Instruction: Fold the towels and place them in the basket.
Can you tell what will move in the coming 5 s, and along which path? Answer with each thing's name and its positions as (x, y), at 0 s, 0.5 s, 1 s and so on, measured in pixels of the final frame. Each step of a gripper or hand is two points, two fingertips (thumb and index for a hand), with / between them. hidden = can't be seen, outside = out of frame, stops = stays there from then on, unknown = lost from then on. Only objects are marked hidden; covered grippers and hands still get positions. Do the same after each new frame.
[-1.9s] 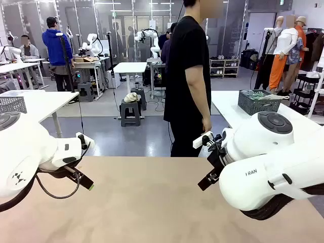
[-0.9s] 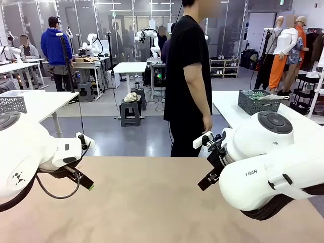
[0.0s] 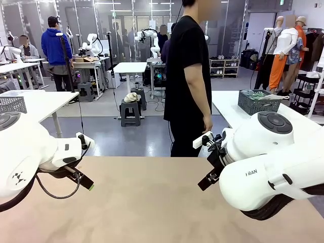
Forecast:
hand on the left: (210, 130)/(206, 132) (210, 130)/(205, 132) (210, 130)/(204, 132) (210, 130)/(204, 132) (204, 132)/(197, 134) (207, 131)/(200, 133) (211, 132)/(204, 134) (213, 130)/(206, 132) (210, 131)/(203, 133) stops
hand on the right: outside outside outside (224, 6)/(229, 5) (227, 10)/(230, 7) (226, 56)/(226, 60) outside outside outside outside outside
robot's left gripper: (92, 188)/(76, 177) (90, 185)/(74, 175) (76, 169)/(60, 160) (50, 125)/(37, 117) (15, 90)/(8, 84) outside outside outside outside outside outside
robot's right gripper: (219, 175)/(202, 188) (222, 171)/(204, 184) (238, 152)/(219, 163) (275, 122)/(255, 133) (322, 82)/(303, 95) outside outside outside outside stops

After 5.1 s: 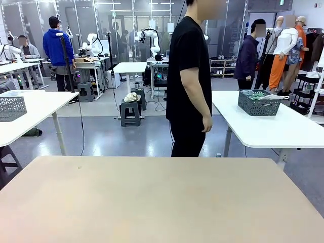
dark grey perforated basket: (259, 103) (259, 103) (259, 103) (252, 100) (245, 97) (241, 91) (249, 76) (251, 71) (253, 67) (254, 68) (254, 81)
green towel with white tag: (258, 97) (258, 97) (258, 97) (251, 95) (245, 94) (241, 89) (246, 74) (245, 73) (244, 77) (241, 92) (240, 95)
blue-grey towel: (251, 95) (251, 95) (251, 95) (246, 93) (241, 91) (238, 86) (245, 70) hidden hidden (228, 91) (228, 92)
beige towel: (270, 98) (270, 98) (270, 98) (262, 95) (254, 92) (248, 85) (247, 71) (241, 85) (236, 97) stops
green towel: (256, 96) (256, 96) (256, 96) (250, 94) (244, 91) (239, 90) hidden hidden (241, 75) hidden hidden
hand on the left: (209, 130)/(203, 132) (249, 100)/(248, 104) (252, 95)/(255, 103) (248, 93)/(251, 100) (245, 91)/(247, 97) (244, 86)/(246, 91) (252, 68)/(255, 76) (253, 63)/(257, 71) (254, 58)/(259, 67) (257, 61)/(260, 68) (262, 75)/(262, 84)
hand on the right: outside (233, 88)/(235, 85) outside outside outside outside outside outside (236, 61)/(239, 58) (238, 61)/(241, 58) (242, 69)/(246, 64)

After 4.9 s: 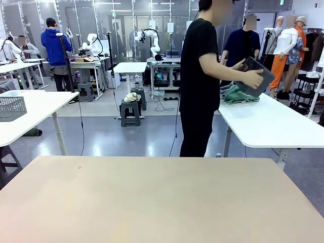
dark grey perforated basket: (254, 77) (258, 98) (262, 118) (302, 123) stops
green towel with white tag: (240, 95) (240, 95) (240, 95) (240, 95) (240, 95) (243, 91) (247, 87) (237, 92) (207, 111) (177, 130) (157, 151)
hand on the left: (263, 70)/(263, 79) (257, 95)/(257, 103) (250, 120)/(251, 127) (183, 134)/(176, 134) (208, 134)/(203, 136) (207, 133)/(203, 136) (207, 132)/(203, 135) (196, 130)/(193, 134) (171, 126)/(170, 130) (146, 122)/(146, 126) (129, 127)/(129, 132)
hand on the right: (241, 65)/(245, 59) (246, 85)/(251, 83) (252, 105)/(257, 106) (285, 107)/(292, 110) (257, 99)/(260, 105) (255, 89)/(259, 91) (254, 78)/(258, 78) (243, 80)/(247, 78) (219, 98)/(221, 98) (195, 117)/(195, 119) (181, 134)/(180, 139)

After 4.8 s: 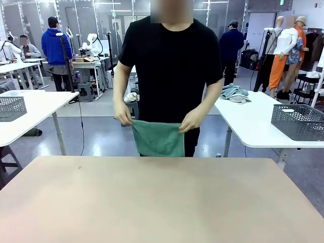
green towel with white tag: (159, 141) (153, 166) (147, 191) (144, 206) (145, 204) stops
hand on the left: (131, 119)/(132, 124) (125, 138)/(125, 144) (119, 157)/(118, 164) (115, 167)/(114, 175) (115, 164)/(114, 173) (123, 159)/(124, 168) (164, 144)/(164, 150) (201, 137)/(199, 143) (212, 139)/(207, 144) (217, 142)/(208, 146) outside
hand on the right: (180, 128)/(180, 132) (182, 144)/(181, 151) (183, 161)/(182, 169) (183, 170)/(183, 180) (182, 166)/(184, 176) (198, 153)/(207, 161) (204, 131)/(212, 134) (211, 107)/(217, 110) (219, 98)/(224, 98) (226, 91)/(230, 89) outside
robot's left gripper: outside outside outside outside outside outside outside outside (7, 65)/(11, 57) (62, 120)/(69, 106) (58, 187)/(71, 165)
robot's right gripper: outside outside outside outside outside outside outside outside (303, 46)/(297, 63) (229, 103)/(228, 125) (217, 167)/(225, 194)

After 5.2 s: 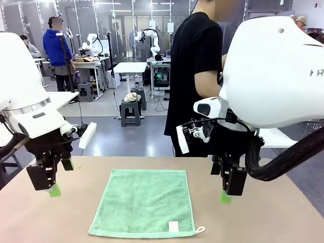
blue-grey towel: hidden hidden hidden hidden (243, 92) (248, 107) (240, 112) (236, 110) (239, 110) stops
hand on the left: outside outside outside outside (259, 79)/(259, 84) (246, 102)/(244, 107) (232, 113)/(228, 118) (250, 104)/(247, 110) (261, 106)/(258, 111) (262, 111)/(259, 116) (254, 111)/(253, 116)
hand on the right: outside outside outside outside (247, 66)/(251, 63) outside outside outside outside (232, 103)/(237, 105) (232, 100)/(236, 101)
robot's left gripper: (57, 194)/(71, 170) (57, 194)/(71, 170) (65, 200)/(79, 175) (85, 226)/(97, 200) outside/(102, 218) outside/(99, 220) outside/(99, 220) outside/(99, 222) outside/(99, 221) outside/(99, 223) (94, 239)/(98, 229)
robot's right gripper: (215, 176)/(224, 203) (215, 176)/(224, 202) (210, 178)/(219, 206) (196, 201)/(202, 228) (192, 215)/(194, 242) (193, 223)/outside (191, 221)/outside (190, 222)/outside (191, 224)/outside (190, 227)/outside (189, 232)/(189, 242)

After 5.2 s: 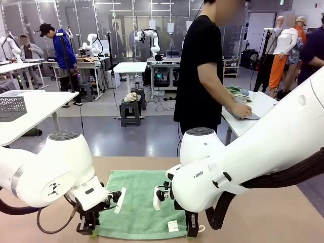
green towel with white tag: (145, 205) (144, 205) (144, 204) (144, 204) (144, 204) (144, 204) (144, 201) (145, 191) (145, 192) (145, 192) (145, 188)
blue-grey towel: (241, 112) (241, 107) (243, 110) (243, 112) (243, 112) (243, 112) (239, 112) hidden hidden hidden (261, 130)
hand on the left: (250, 110)/(250, 115) (237, 113)/(234, 119) (230, 117)/(227, 122) (230, 116)/(228, 121) (235, 113)/(232, 119) (248, 113)/(248, 118) (243, 112)/(240, 116) outside outside outside (235, 134)/(231, 137)
hand on the right: (231, 99)/(235, 100) (237, 94)/(244, 96) (245, 102)/(251, 104) (241, 106)/(246, 108) (232, 104)/(236, 106) outside outside outside outside outside outside
robot's left gripper: (96, 236)/(98, 231) (97, 233)/(98, 232) (97, 233)/(98, 232) (97, 233)/(98, 232) (97, 233)/(98, 232) (97, 233)/(98, 232) (100, 223)/(100, 222) (94, 203)/(94, 202) (96, 201)/(96, 200) (100, 197)/(100, 197) (106, 182)/(106, 181)
robot's right gripper: (188, 232)/(189, 240) (189, 236)/(189, 237) (189, 234)/(189, 237) (189, 233)/(189, 238) (189, 233)/(189, 236) (190, 235)/(190, 236) (189, 226)/(189, 227) (185, 199)/(185, 200) (184, 196)/(184, 197) (187, 190)/(187, 191) (183, 177)/(183, 178)

